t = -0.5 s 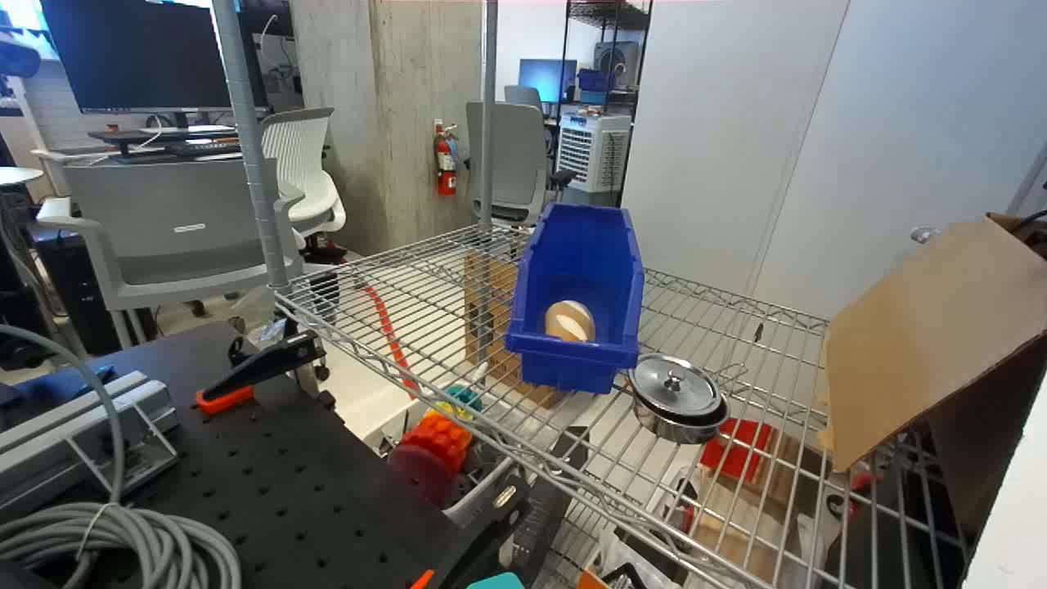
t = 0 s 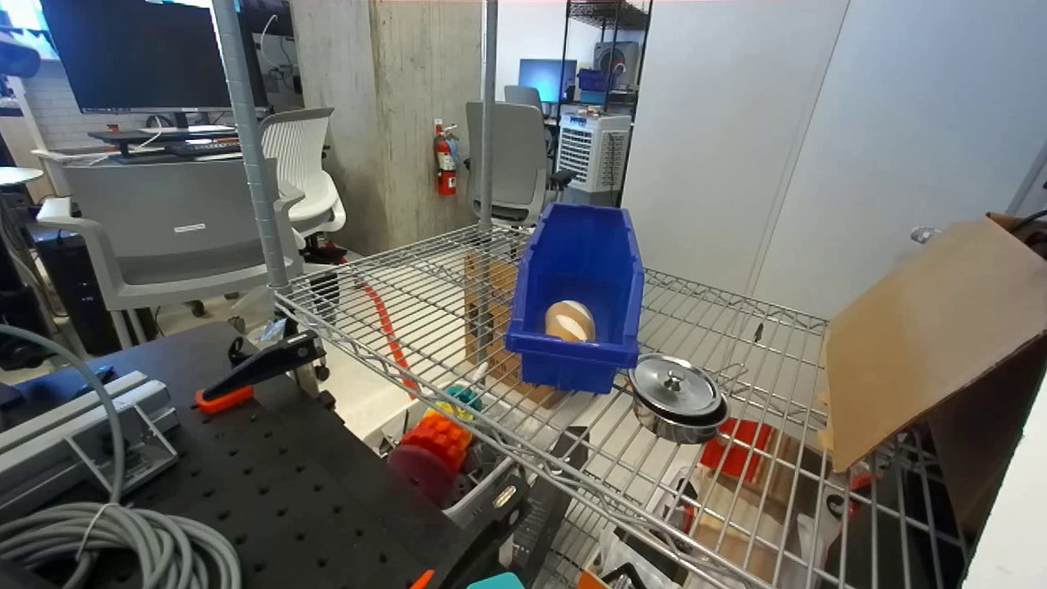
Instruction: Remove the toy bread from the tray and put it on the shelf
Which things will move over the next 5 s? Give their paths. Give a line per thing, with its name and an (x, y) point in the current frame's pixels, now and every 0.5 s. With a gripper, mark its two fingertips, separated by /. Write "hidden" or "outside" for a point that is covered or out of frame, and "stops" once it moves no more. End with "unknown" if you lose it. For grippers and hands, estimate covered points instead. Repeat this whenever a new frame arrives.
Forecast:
toy bread: (569, 324) (569, 324) (569, 324) (569, 324) (569, 324) (569, 324) (569, 324) (566, 325) (563, 316) (558, 259) (524, 209)
gripper: outside outside (640, 90)/(540, 99) (616, 203)/(542, 185) (605, 260)/(545, 232) (601, 287)/(556, 251) (600, 321)/(565, 283) (592, 353)/(569, 321) (590, 334)/(583, 324) (579, 272)/(579, 272) (552, 182)/(552, 182)

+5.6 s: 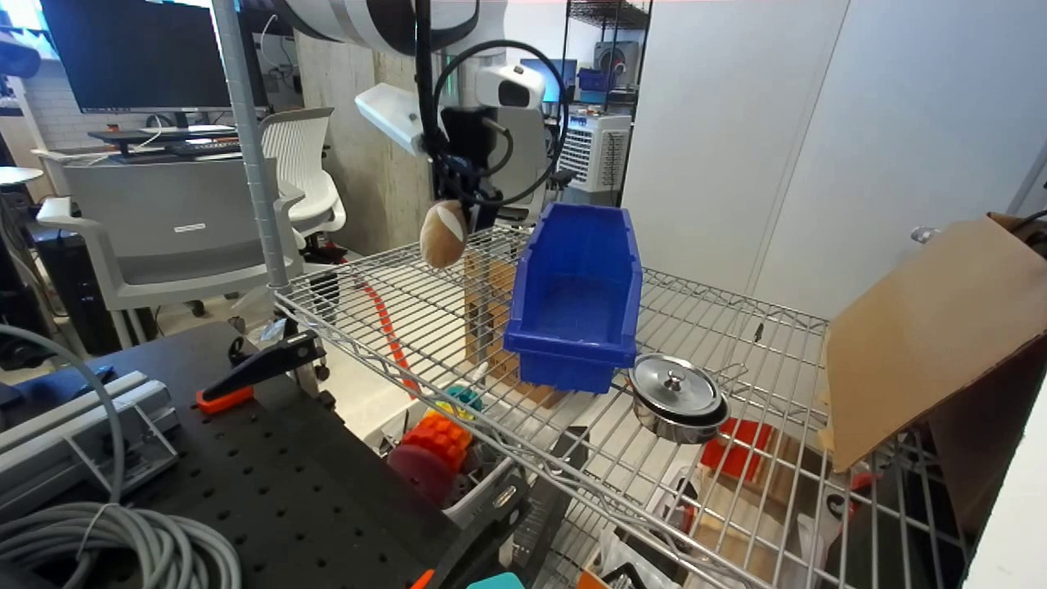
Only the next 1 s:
toy bread: (443, 234) (434, 297) (434, 324)
gripper: (465, 240)/(465, 240) (447, 300)/(447, 300) (458, 336)/(443, 329)

